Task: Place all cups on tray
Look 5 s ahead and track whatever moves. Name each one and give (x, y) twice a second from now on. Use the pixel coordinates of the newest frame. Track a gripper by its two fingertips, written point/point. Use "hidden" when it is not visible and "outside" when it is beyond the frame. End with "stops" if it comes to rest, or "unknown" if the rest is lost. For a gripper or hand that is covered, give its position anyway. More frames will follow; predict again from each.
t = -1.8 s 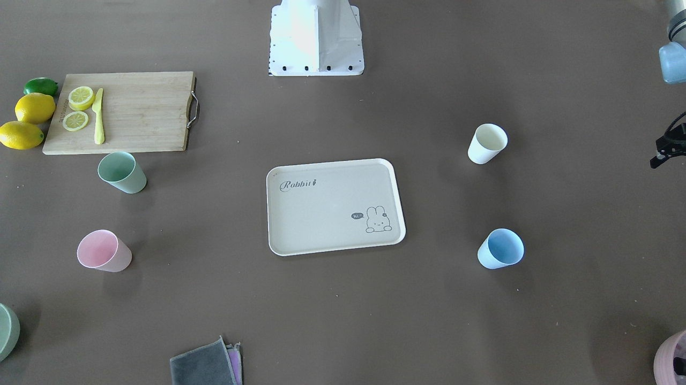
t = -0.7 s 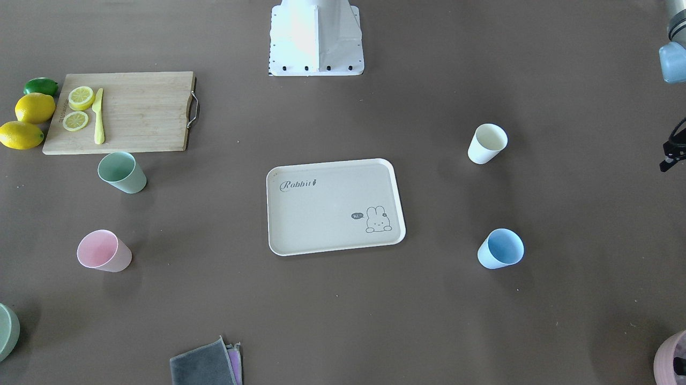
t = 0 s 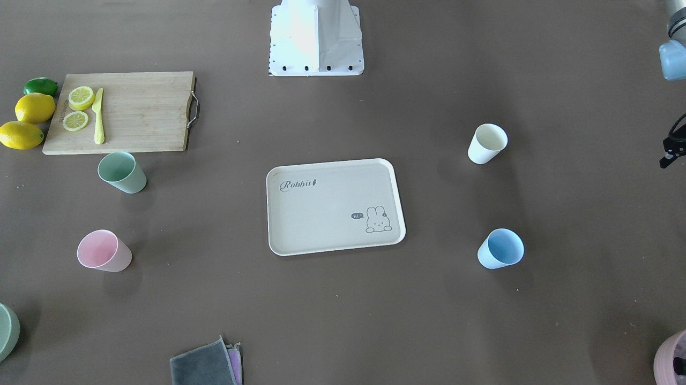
robot's left gripper: outside/(663, 165) outside/(661, 165) outside/(655, 161) outside/(652, 150) outside/(652, 147) outside/(652, 142) outside/(652, 137) (683, 149)/(645, 142) (674, 153)/(638, 148) (660, 155)/(625, 150) (593, 148)/(559, 146)
robot's right gripper: outside outside outside outside (7, 153)/outside (8, 159)/outside (14, 167)/outside (79, 167)/(42, 177) (120, 169)/(86, 176) (117, 172)/(88, 177) (116, 172)/(112, 173)

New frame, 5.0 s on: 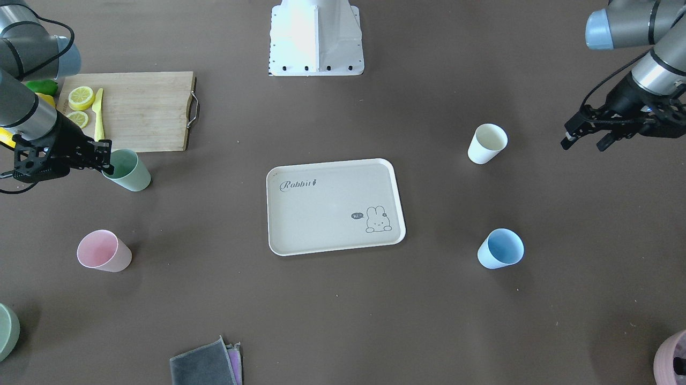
green cup: (126, 170) (175, 171) (220, 169) (255, 163) (278, 167) (286, 173) stops
cream cup: (488, 143) (488, 143) (486, 143) (479, 142) (445, 150) (398, 165) (371, 176) stops
pink cup: (104, 251) (104, 251) (104, 251) (104, 251) (104, 251) (104, 251) (104, 251) (104, 251) (104, 251) (104, 251) (161, 241)
robot's left gripper: (599, 149)/(565, 146) (547, 141)/(517, 139) (526, 139)/(498, 137) (505, 140)/(491, 139) (460, 147)/(459, 147) (401, 167)/(400, 167) (388, 172)/(381, 172) (434, 177)/(396, 176) (486, 191)/(444, 190) (536, 209)/(493, 207) (563, 227)/(523, 228)
robot's right gripper: (116, 172)/(108, 173) (153, 177)/(152, 177) (208, 171)/(207, 171) (243, 162)/(241, 162) (269, 168)/(267, 168) (278, 173)/(258, 174) (206, 197)/(166, 199) (123, 232)/(78, 234) (102, 246)/(61, 247) (97, 250)/(70, 251) (114, 247)/(112, 247)

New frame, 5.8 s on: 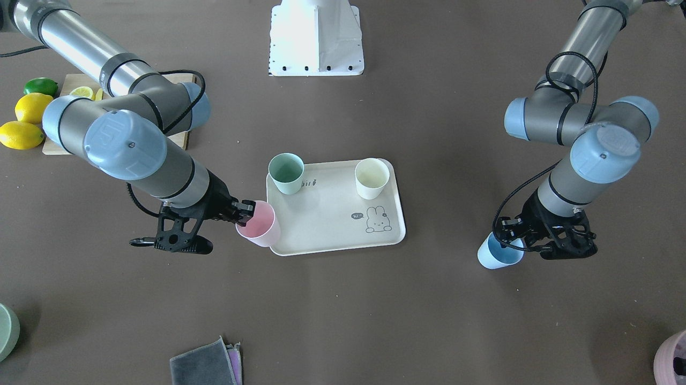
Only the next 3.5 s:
pink cup: (258, 224) (285, 215) stops
blue cup: (501, 248) (466, 241) (438, 233) (411, 224) (384, 215) (377, 213) stops
robot's left gripper: (527, 242)/(502, 243) (484, 240)/(483, 240) (413, 218)/(412, 219) (406, 209)/(390, 209) (542, 195)/(497, 190) (679, 170)/(630, 161) outside/(685, 138) outside
robot's right gripper: (243, 222)/(242, 222) (274, 209)/(271, 208) (284, 211)/(250, 211) (203, 224)/(163, 226) (80, 223)/(37, 229) outside outside outside

